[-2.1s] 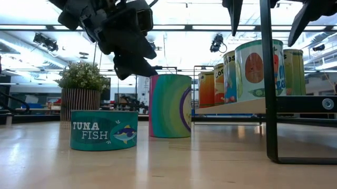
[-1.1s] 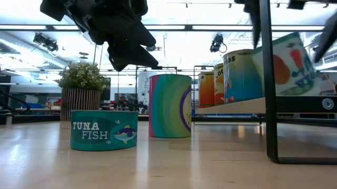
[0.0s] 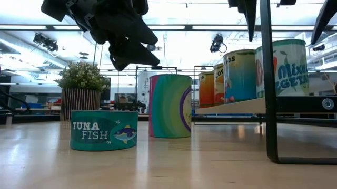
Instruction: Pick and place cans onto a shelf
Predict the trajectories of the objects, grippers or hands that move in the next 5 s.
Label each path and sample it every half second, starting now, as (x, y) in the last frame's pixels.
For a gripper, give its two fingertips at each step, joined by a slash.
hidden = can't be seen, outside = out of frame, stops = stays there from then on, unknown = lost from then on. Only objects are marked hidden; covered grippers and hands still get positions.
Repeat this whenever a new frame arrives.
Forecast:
mixed vegetables can: (282, 71) (281, 71) (295, 62) (305, 30) (297, 16) (269, 26) hidden hidden hidden hidden hidden
robot's right gripper: (318, 42)/(253, 40) (311, 59)/(251, 57) (318, 74)/(265, 72) (333, 28)/(277, 34) (319, 4)/(275, 15) (273, 21)/(259, 27) (294, 59)/(276, 62) (295, 78)/(275, 80) (289, 81)/(267, 83) (286, 80)/(263, 82) (283, 67)/(262, 70)

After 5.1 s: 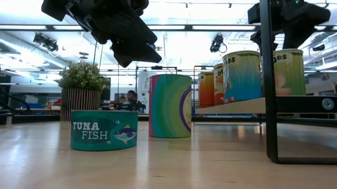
rainbow striped can: (170, 106) (170, 106) (170, 106) (170, 106) (170, 106) (170, 106) (171, 106) (192, 94) (226, 74) (253, 63) (263, 66)
robot's left gripper: (160, 60)/(156, 41) (161, 60)/(157, 42) (161, 60)/(157, 41) (159, 62)/(154, 45) (154, 66)/(149, 52) (140, 94)/(137, 84) (164, 105)/(168, 97) (176, 91)/(180, 81) (209, 40)/(216, 17) (254, 55)/(267, 33) (248, 63)/(265, 42)
robot's right gripper: (283, 63)/(263, 67) (297, 72)/(279, 72) (278, 78)/(274, 79) (284, 60)/(280, 62) outside/(242, 10) (251, 0)/(237, 10) (249, 6)/(237, 14) (250, 7)/(237, 15) (256, 3)/(244, 13) (257, 3)/(245, 13) (261, 1)/(248, 12)

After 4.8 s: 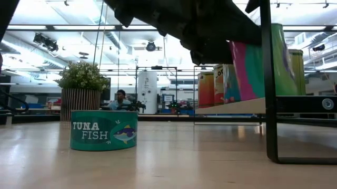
rainbow striped can: (263, 65) (262, 68) (257, 72) stops
teal tuna fish can: (104, 130) (104, 130) (104, 130) (104, 130) (106, 129) (116, 124) (142, 109) (216, 61) (235, 48) (247, 56) (254, 64)
robot's left gripper: (252, 59)/(267, 38) (243, 59)/(263, 48) (228, 53)/(251, 50) (171, 59)/(168, 32) (76, 122)/(39, 120) (111, 138)/(84, 149) (144, 122)/(136, 126) (219, 72)/(227, 63) (235, 69)/(244, 53) (246, 82)/(263, 67) (254, 71)/(272, 54)
robot's right gripper: (260, 2)/(247, 12) outside/(249, 11) outside/(250, 10) outside/(248, 10) outside/(249, 7) outside/(247, 6) outside/(246, 6) outside/(243, 7) outside outside/(244, 1) outside/(244, 1)

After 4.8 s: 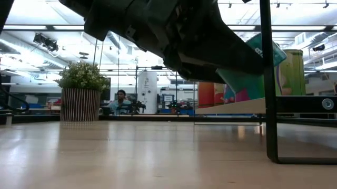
teal tuna fish can: (252, 63) (258, 66) (266, 74) (271, 84) (271, 84) (271, 84) (277, 84) (281, 84) stops
robot's left gripper: (248, 80)/(264, 67) (254, 76)/(274, 59) (256, 87)/(279, 73) (249, 93)/(276, 78) (235, 85)/(254, 78) (223, 75)/(236, 71) (230, 82)/(239, 80) (207, 65)/(212, 63) (168, 33)/(169, 29) (140, 25)/(140, 24) (106, 28)/(106, 28)
robot's right gripper: outside/(244, 1) outside/(244, 1) outside/(244, 1) outside/(244, 0) outside outside outside outside outside outside (273, 1)/(263, 13)

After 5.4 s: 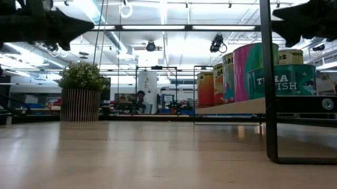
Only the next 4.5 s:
robot's left gripper: (95, 27)/(95, 27) (83, 21)/(83, 21) (79, 16)/(77, 13) stops
robot's right gripper: (272, 13)/(265, 23) (270, 22)/(263, 32) (271, 14)/(264, 28) stops

